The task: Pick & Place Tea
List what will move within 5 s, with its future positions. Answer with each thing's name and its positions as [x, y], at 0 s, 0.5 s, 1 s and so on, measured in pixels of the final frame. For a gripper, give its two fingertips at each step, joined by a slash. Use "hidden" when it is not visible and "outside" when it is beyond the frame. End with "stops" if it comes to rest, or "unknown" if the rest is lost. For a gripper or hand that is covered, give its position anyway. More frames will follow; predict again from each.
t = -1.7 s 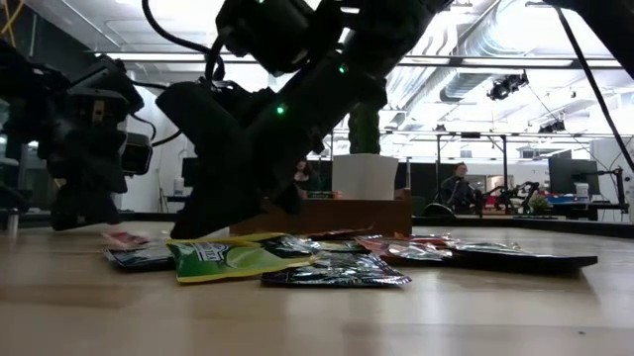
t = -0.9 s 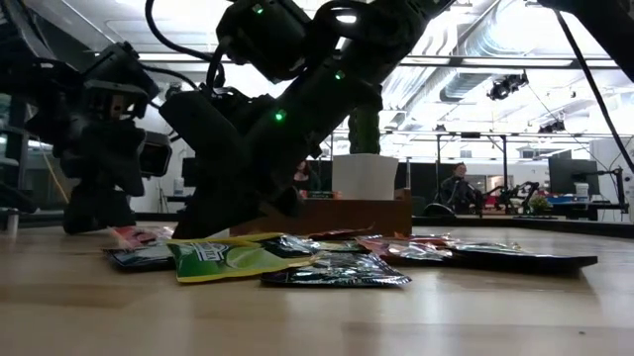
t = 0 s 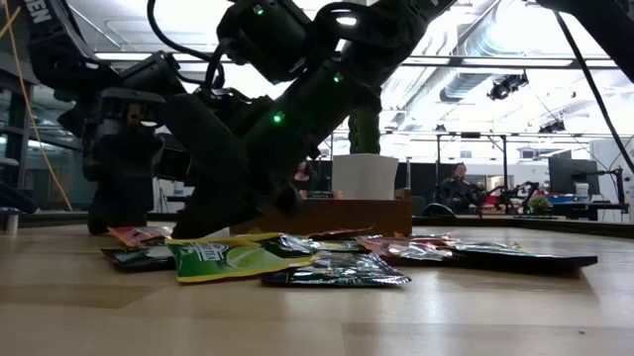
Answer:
red tea packet: [141, 235] [141, 234] [145, 233] [166, 200] [191, 129] [194, 75] [196, 21] [200, 0] [205, 0] [210, 0] [241, 44]
robot's left gripper: [127, 255]/[134, 228] [131, 249]/[134, 238] [138, 244]/[138, 244] [156, 206]/[156, 206] [188, 101]/[188, 101] [173, 24]/[173, 24] outside outside outside outside [200, 3]/outside
robot's right gripper: [175, 237]/[175, 237] [174, 234]/[174, 234] [173, 227]/[173, 227] [184, 118]/[184, 118] [220, 48]/[220, 48] outside outside outside outside outside [249, 35]/[249, 35]

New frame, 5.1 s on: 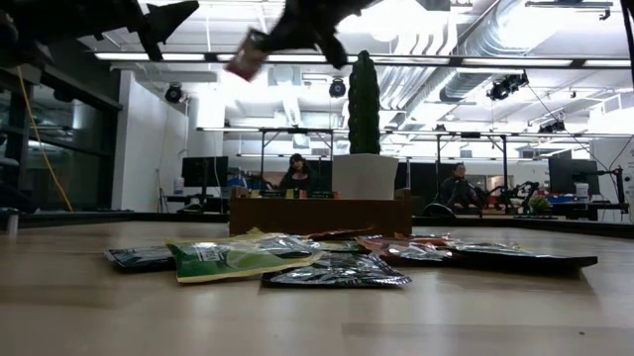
red tea packet: [249, 55] [315, 122] [324, 160] [324, 179] hidden hidden hidden hidden hidden hidden hidden
robot's left gripper: [197, 0]/outside [198, 9]/outside [199, 10]/outside [200, 14]/outside [200, 11]/outside [203, 61]/[195, 43] [201, 94]/[201, 94] [224, 120]/[224, 120] [282, 157]/[282, 157] [305, 169]/[305, 169] [330, 176]/[330, 176]
robot's right gripper: [264, 51]/[264, 51] [323, 112]/[323, 112] [332, 151]/[332, 151] [332, 170]/[332, 170] [326, 166]/[329, 170] [333, 163]/[340, 174] [357, 146]/[363, 153] [350, 175]/[361, 186] [357, 182]/[369, 194] [380, 201]/[392, 210] [378, 195]/[392, 205]

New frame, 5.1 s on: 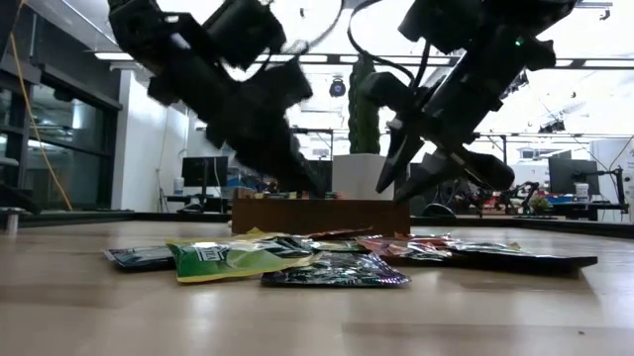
red tea packet: [339, 234] [339, 234] [339, 235] [339, 235] [339, 235] [338, 235] [335, 233] [329, 234] [312, 234] [293, 233] [297, 235]
robot's left gripper: [324, 200]/[324, 200] [325, 208]/[325, 208] [333, 235]/[333, 235] [325, 241]/[325, 241] [323, 244]/[323, 244] [323, 244]/[323, 244] [322, 245]/[322, 245] [322, 246]/[322, 247] [301, 253]/[301, 253] [300, 198]/[300, 198] [269, 237]/[269, 237]
robot's right gripper: [378, 192]/[392, 202] [377, 186]/[391, 197] [374, 182]/[389, 194] [371, 187]/[391, 202] [347, 212]/[378, 236] [343, 214]/[368, 235] [349, 221]/[359, 229] [354, 225]/[354, 225] [353, 223]/[353, 223] [348, 213]/[348, 213] [321, 184]/[325, 189]

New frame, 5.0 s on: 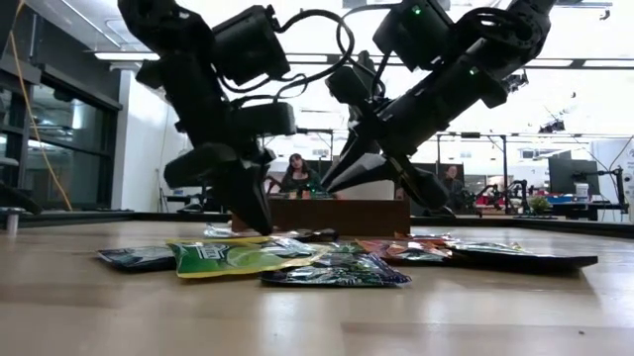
red tea packet: [297, 235] [317, 236] [332, 238] [328, 237] [323, 235] [319, 233] [317, 231] [311, 154] [335, 82] [332, 85] [322, 139]
robot's left gripper: [269, 237]/[269, 237] [287, 234]/[287, 234] [290, 264]/[289, 264] [295, 262]/[295, 262] [293, 263]/[293, 263] [288, 228]/[288, 228] [279, 115]/[279, 115] [239, 114]/[239, 114] [232, 107]/[232, 107] [236, 88]/[236, 88] [229, 80]/[229, 80]
robot's right gripper: [321, 184]/[325, 189] [315, 196]/[329, 212] [326, 215]/[351, 240] [321, 221]/[344, 246] [319, 224]/[332, 239] [325, 230]/[325, 230] [321, 222]/[321, 222] [323, 139]/[323, 139] [352, 73]/[352, 73] [334, 71]/[334, 71] [323, 130]/[323, 130]

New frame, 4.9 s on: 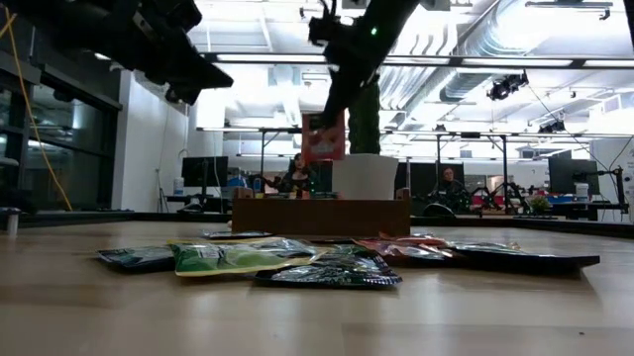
red tea packet: [323, 136] [317, 151] [318, 164] hidden hidden hidden hidden hidden hidden hidden hidden
robot's left gripper: [231, 81]/[231, 81] [227, 84]/[227, 84] [225, 83]/[225, 83] [223, 84]/[223, 84] [217, 94]/[217, 94] [205, 115]/[205, 115] [177, 170]/[177, 170] [175, 182]/[175, 182] [174, 199]/[171, 185] [171, 204]/[168, 187] [168, 210]/[168, 194]
robot's right gripper: [325, 123]/[325, 123] [318, 136]/[318, 136] [320, 148]/[320, 148] [323, 169]/[323, 169] [321, 173]/[323, 172] [312, 161]/[321, 161] [283, 131]/[283, 132] [256, 181]/[256, 181] [252, 200]/[253, 200] [255, 227]/[255, 227] [250, 224]/[250, 224]

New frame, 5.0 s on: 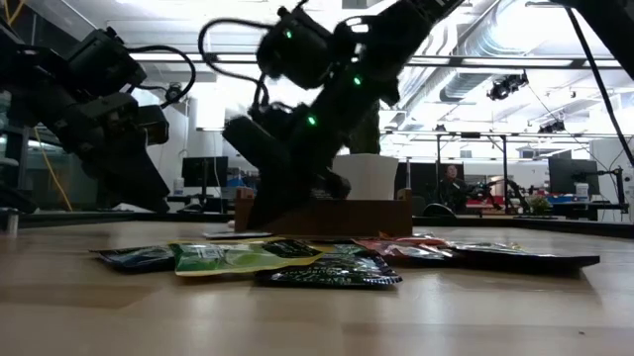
dark foil tea packet: [237, 235] [237, 235] [237, 235] [237, 235] [220, 234] [198, 233] [193, 233] [189, 234] stops
robot's left gripper: [168, 210]/[168, 194] [164, 213]/[164, 199] [156, 219]/[153, 207] [148, 225]/[142, 213] [149, 224]/[145, 211] [148, 225]/[153, 208] [146, 238]/[158, 218] [158, 237]/[170, 216] [155, 240]/[166, 220] stops
robot's right gripper: [250, 224]/[250, 224] [255, 167]/[255, 167] [252, 220]/[252, 220] [263, 226]/[263, 226] [252, 234]/[252, 234] [226, 236]/[226, 236] [221, 231]/[221, 231] [217, 225]/[217, 225] [209, 222]/[209, 222] [213, 237]/[213, 237] [205, 241]/[205, 241]

